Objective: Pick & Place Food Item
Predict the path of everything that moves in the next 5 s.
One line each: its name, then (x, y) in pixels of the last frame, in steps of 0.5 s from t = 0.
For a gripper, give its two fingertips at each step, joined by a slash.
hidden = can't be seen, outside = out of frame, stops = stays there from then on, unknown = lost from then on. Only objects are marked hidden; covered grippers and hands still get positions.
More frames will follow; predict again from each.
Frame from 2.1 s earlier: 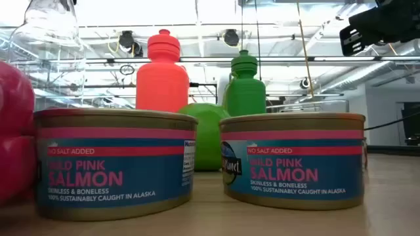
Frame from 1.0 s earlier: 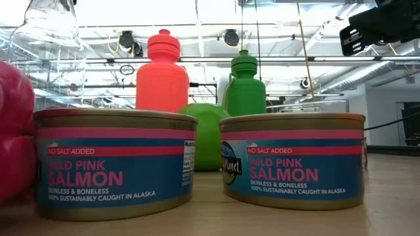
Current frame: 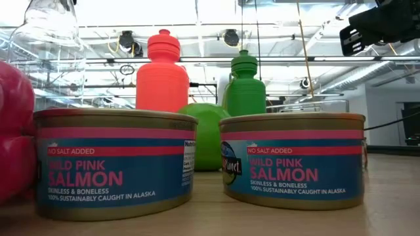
robot's left gripper: outside outside outside outside outside outside (87, 19)/(86, 18) (105, 46)/(105, 45) stops
robot's right gripper: (350, 18)/(350, 18) (350, 18)/(350, 18) (350, 18)/(350, 18) (348, 12)/(348, 12) (345, 2)/(345, 3) outside (332, 7)/(332, 7) (322, 30)/(322, 30) (271, 28)/(271, 28) (238, 6)/(236, 18) (238, 32)/(234, 41)

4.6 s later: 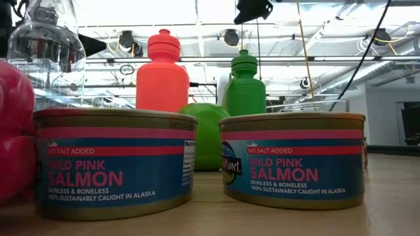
green water bottle: (245, 106) (245, 106) (245, 106) (244, 106) (244, 106) (244, 106) (247, 90) (250, 71) (253, 51) (291, 67) (304, 98)
robot's right gripper: (237, 7)/(234, 21) (238, 36)/(234, 44) (236, 47)/(234, 54) (235, 56)/(233, 62) (233, 54)/(231, 60) (242, 46)/(241, 53) (238, 54)/(237, 61) (237, 39)/(237, 41) (262, 7)/(262, 10) (298, 24)/(299, 25) (300, 63)/(301, 64)

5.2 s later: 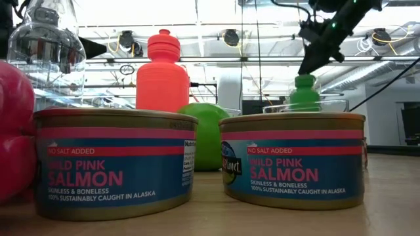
robot's right gripper: (299, 75)/(301, 75) (301, 84)/(303, 85) (293, 71)/(300, 74) (280, 8)/(279, 19) (288, 19)/(271, 33) (317, 23)/(284, 50) (338, 74)/(298, 86) (340, 120)/(303, 116) (341, 128)/(304, 125) (340, 129)/(306, 127) (350, 146)/(313, 143)

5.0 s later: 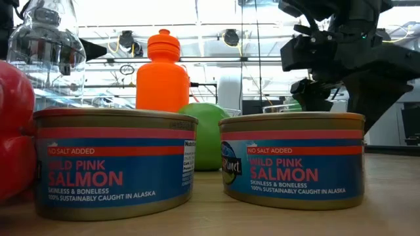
robot's right gripper: (350, 146)/(313, 143) (349, 151)/(311, 147) (330, 148)/(296, 132) (325, 155)/(302, 141) (332, 161)/(304, 148) (337, 160)/(310, 145) (325, 152)/(314, 146) (328, 152)/(320, 148) (334, 152)/(326, 149) (339, 155)/(339, 155) (320, 136)/(320, 136)

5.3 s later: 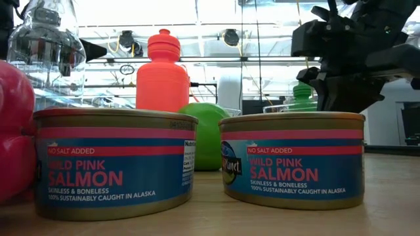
small brownish food item: hidden hidden hidden hidden (314, 121) (313, 123) (312, 124) (308, 124) (302, 124) (295, 123) (288, 119)
robot's left gripper: (107, 51)/(107, 50) (107, 50)/(107, 49) (104, 31)/(104, 29) (140, 6)/(140, 3) outside (239, 20)/(239, 18) (261, 41)/(261, 38) (273, 67)/(278, 60) (278, 90)/(286, 91) (278, 94)/(284, 98) (272, 105)/(276, 112)
robot's right gripper: (319, 135)/(319, 135) (314, 116)/(314, 116) (315, 116)/(315, 116) (312, 119)/(312, 119) (309, 102)/(309, 102) (311, 106)/(311, 106) (309, 107)/(309, 107) (304, 108)/(304, 108) (300, 110)/(300, 110) (290, 107)/(290, 107) (283, 106)/(283, 106)

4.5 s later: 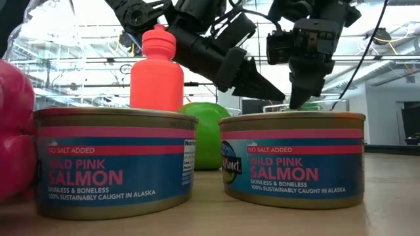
green apple: (202, 137) (202, 137) (202, 136) (211, 136) (214, 136) stops
small brownish food item: (295, 123) (288, 119) hidden hidden hidden hidden hidden hidden hidden hidden hidden
robot's left gripper: (278, 94)/(284, 98) (272, 105)/(276, 112) (272, 112)/(275, 119) (272, 112)/(281, 111) (260, 123)/(270, 115) (262, 119)/(270, 120) (266, 115)/(273, 116) (266, 116)/(273, 116) (266, 116)/(274, 116) (266, 116)/(274, 115) (264, 119)/(268, 123)
robot's right gripper: (290, 107)/(290, 107) (283, 106)/(283, 106) (273, 100)/(273, 100) (295, 104)/(295, 104) (336, 126)/(336, 126) (322, 150)/(322, 150) (312, 138)/(311, 138) (311, 136)/(299, 131) (307, 157)/(299, 152) (311, 183)/(311, 183) (302, 134)/(302, 134)

